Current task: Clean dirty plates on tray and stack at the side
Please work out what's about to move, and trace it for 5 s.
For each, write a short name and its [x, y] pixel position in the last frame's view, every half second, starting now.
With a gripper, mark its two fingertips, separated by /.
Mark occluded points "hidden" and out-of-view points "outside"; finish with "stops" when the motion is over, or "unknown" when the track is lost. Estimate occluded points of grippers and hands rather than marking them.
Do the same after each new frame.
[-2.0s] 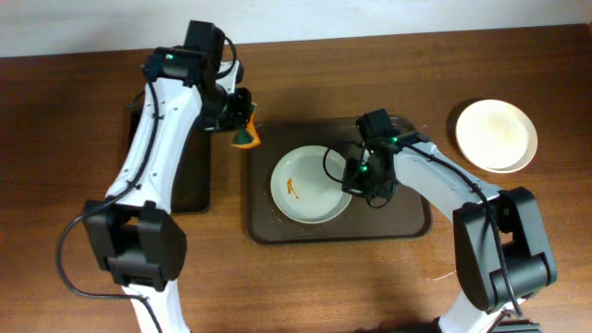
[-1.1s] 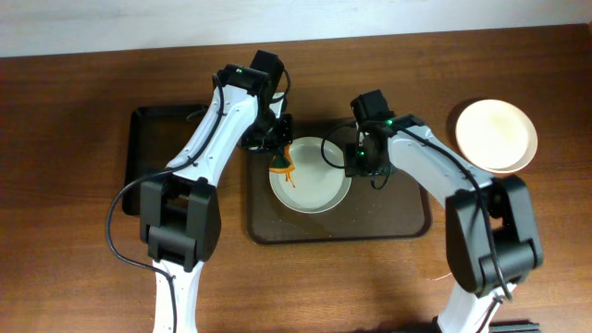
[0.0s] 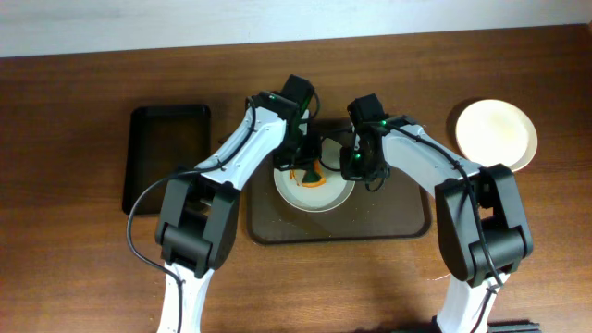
pale white plate: [314, 174] [312, 174] [311, 176] [307, 176] [307, 177] [310, 178] [334, 149] [346, 131] [344, 130] [420, 126] [502, 125]
green and orange sponge: [310, 172] [295, 178] [293, 161] [282, 166] [225, 142] [185, 150] [177, 160] stops
robot's left gripper: [316, 164]/[316, 164] [298, 174]/[298, 174] [279, 134]/[279, 134] [297, 167]/[297, 167] [249, 119]/[249, 119] [174, 166]/[189, 161] [134, 111]/[177, 94] stops
robot's right gripper: [351, 175]/[353, 175] [351, 177]/[353, 177] [348, 178]/[350, 178] [349, 178]/[351, 178] [347, 178]/[347, 178] [348, 178]/[348, 178] [355, 142]/[356, 142] [416, 124]/[416, 124] [386, 113]/[387, 113] [507, 110]/[507, 110] [525, 157]/[532, 166]

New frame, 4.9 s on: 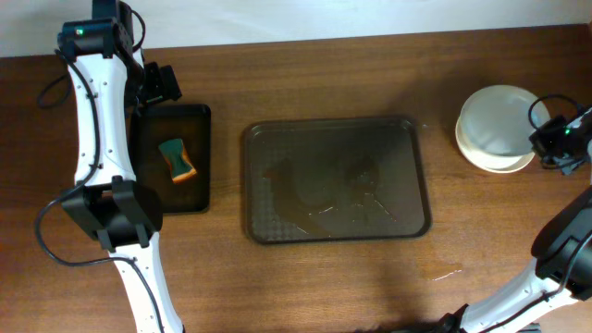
pale white plate: [504, 121] [497, 134] stops
robot's right gripper: [536, 151]/[536, 151] [558, 105]/[584, 130] [456, 121]/[499, 145] [474, 171]/[536, 178] [476, 195]/[548, 187] [460, 214]/[529, 205] [452, 227]/[518, 220] [439, 187]/[500, 181] [430, 190]/[495, 179] [414, 194]/[473, 181] [400, 207]/[449, 192]

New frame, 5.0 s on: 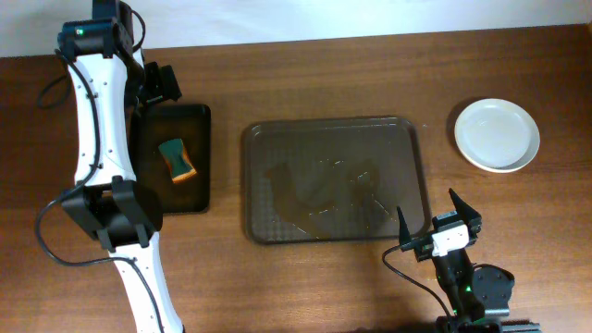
robot's left gripper: [134, 111]/[177, 94] [134, 111]/[177, 94] [134, 111]/[177, 94] [134, 111]/[177, 94] [132, 110]/[175, 94] [125, 118]/[170, 101] [66, 84]/[123, 66] [95, 142]/[147, 122] [103, 187]/[150, 159] [126, 193]/[180, 185] [134, 197]/[189, 194]
robot's right gripper: [400, 207]/[449, 192] [418, 199]/[467, 198] stops

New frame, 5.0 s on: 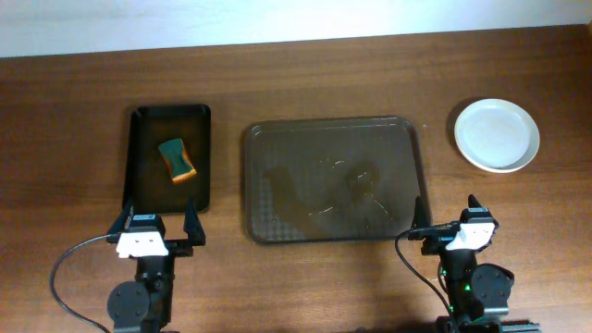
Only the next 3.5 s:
robot's left gripper: [134, 197]/[189, 194] [138, 210]/[192, 207] [146, 216]/[196, 213] stops

